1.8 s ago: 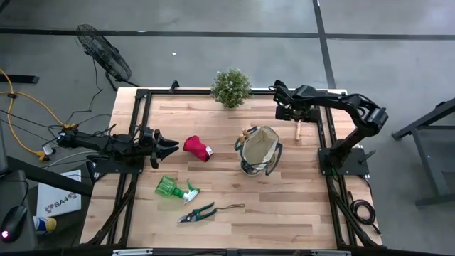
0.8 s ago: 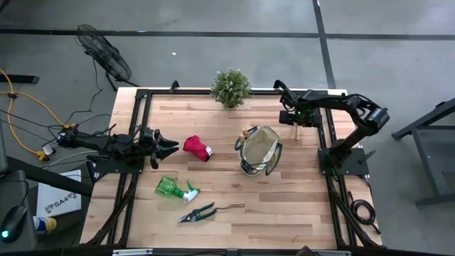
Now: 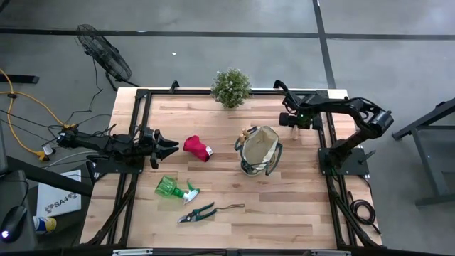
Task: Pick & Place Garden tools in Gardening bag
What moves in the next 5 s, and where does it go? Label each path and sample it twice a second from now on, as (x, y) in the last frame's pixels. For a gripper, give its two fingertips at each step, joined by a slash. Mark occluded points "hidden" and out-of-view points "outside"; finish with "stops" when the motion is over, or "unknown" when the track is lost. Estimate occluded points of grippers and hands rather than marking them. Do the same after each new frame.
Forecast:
wooden-handled hand rake: (296, 124) (295, 119) (290, 118) (282, 121) (270, 129) (258, 137) (252, 142) (249, 145) (245, 148) stops
robot's left gripper: (178, 144)/(178, 149) (175, 140)/(174, 145) (175, 133)/(175, 140) (205, 133)/(206, 141) (236, 133)/(235, 139) (248, 136)/(246, 140) (249, 137)/(247, 140) (251, 139)/(248, 141) (250, 139)/(248, 141) (249, 140)/(248, 141) (247, 135)/(246, 137)
robot's right gripper: (294, 131)/(299, 132) (294, 128)/(296, 129) (288, 124)/(289, 125) (279, 115)/(280, 116) (266, 121)/(266, 122) (254, 134)/(254, 135) (252, 146)/(252, 146) (251, 150)/(251, 151) (242, 153)/(242, 153) stops

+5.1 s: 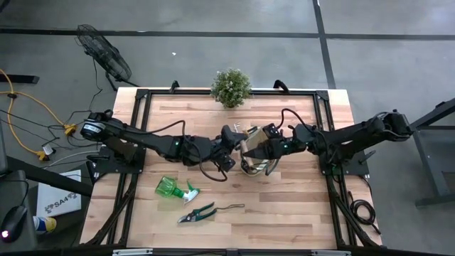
wooden-handled hand rake: (243, 145) (242, 142) (238, 132) (236, 125) (237, 126) (237, 124) (236, 121) (236, 118) stops
robot's left gripper: (247, 134)/(246, 136) (244, 130)/(244, 132) (240, 123)/(240, 125) (236, 117)/(237, 120) (238, 117)/(239, 119) (241, 120)/(243, 123) (236, 115)/(238, 118) (236, 113)/(237, 115) (233, 106)/(234, 108) stops
robot's right gripper: (244, 156)/(243, 157) (251, 164)/(249, 165) (258, 169)/(257, 168) (263, 145)/(263, 144) (256, 150)/(257, 146) (256, 137)/(260, 129) (245, 134)/(251, 128) (244, 121)/(249, 119) (242, 122)/(246, 123) (248, 118)/(251, 120) (250, 117)/(252, 119)

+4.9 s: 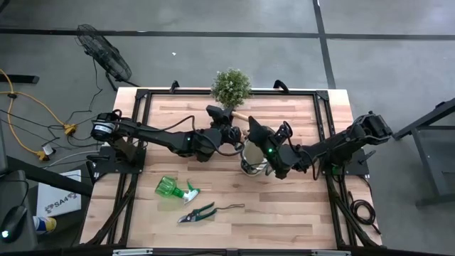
wooden-handled hand rake: (236, 114) (235, 115) (235, 116) (237, 113) (240, 108) (240, 107) (240, 107) (243, 104) (256, 96) (263, 94) (267, 100)
robot's left gripper: (233, 107)/(234, 109) (232, 107)/(233, 109) (233, 107)/(234, 110) (231, 106)/(232, 110) (230, 105)/(232, 109) (231, 105)/(232, 109) (233, 106)/(235, 112) (227, 101)/(232, 112) (213, 96)/(221, 108) (190, 102)/(196, 110) (175, 108)/(176, 109)
robot's right gripper: (249, 117)/(252, 119) (249, 118)/(250, 119) (246, 119)/(247, 120) (248, 115)/(249, 115) (255, 104)/(256, 104) (253, 104)/(255, 104) (253, 104)/(255, 104) (253, 102)/(255, 102) (267, 94)/(269, 93) (276, 92)/(278, 91) (279, 94)/(281, 93)

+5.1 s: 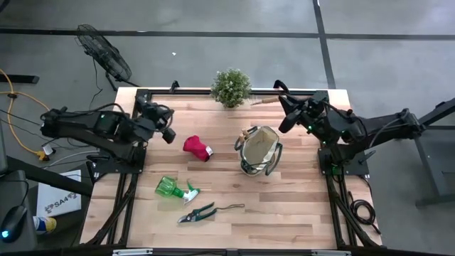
wooden-handled hand rake: (267, 101) (268, 118) (277, 141) (284, 155) (277, 157) (274, 157) (271, 157) (268, 158) (267, 158) (270, 158) (274, 158)
robot's left gripper: (174, 110)/(174, 110) (180, 127)/(180, 127) (177, 134)/(177, 134) (177, 137)/(177, 137) stops
robot's right gripper: (279, 96)/(281, 95) (280, 110)/(282, 108) (284, 130)/(285, 128) (289, 146)/(289, 143) (281, 146)/(282, 144) (275, 145)/(276, 143) (271, 147)/(271, 145) (268, 149)/(269, 146) (266, 149)/(267, 146) (272, 149)/(273, 147) (275, 150)/(275, 148)

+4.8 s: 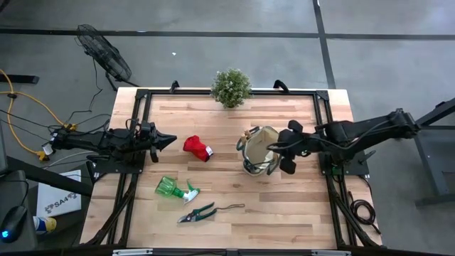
wooden-handled hand rake: (273, 158) (277, 158) (280, 158) (281, 158) (284, 159) (284, 158) (284, 158) (284, 158) (286, 156) stops
canvas gardening bag: (261, 150) (263, 150) (265, 150) (266, 150) (269, 152) stops
robot's right gripper: (273, 150)/(274, 148) (278, 152)/(278, 150) (279, 155)/(278, 152) (281, 160)/(280, 157) (285, 167)/(284, 165) (284, 162)/(283, 159) (280, 151)/(281, 148) (280, 150)/(281, 146) (280, 151)/(283, 144) (295, 147)/(296, 146) (298, 149)/(298, 149)

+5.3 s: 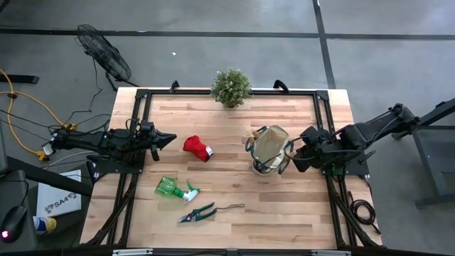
robot's left gripper: (176, 136)/(176, 136) (176, 136)/(176, 136) (176, 136)/(176, 136) (176, 136)/(176, 136) (176, 136)/(176, 136) (179, 142)/(179, 142) (195, 152)/(195, 152) (221, 154)/(222, 158) (243, 154)/(243, 164) (255, 152)/(253, 161) (255, 148)/(251, 157)
robot's right gripper: (297, 151)/(297, 151) (292, 154)/(292, 154) (287, 151)/(287, 151) (287, 145)/(287, 145) (289, 140)/(289, 140) (289, 144)/(289, 144) (289, 142)/(289, 142) (289, 145)/(289, 145) stops

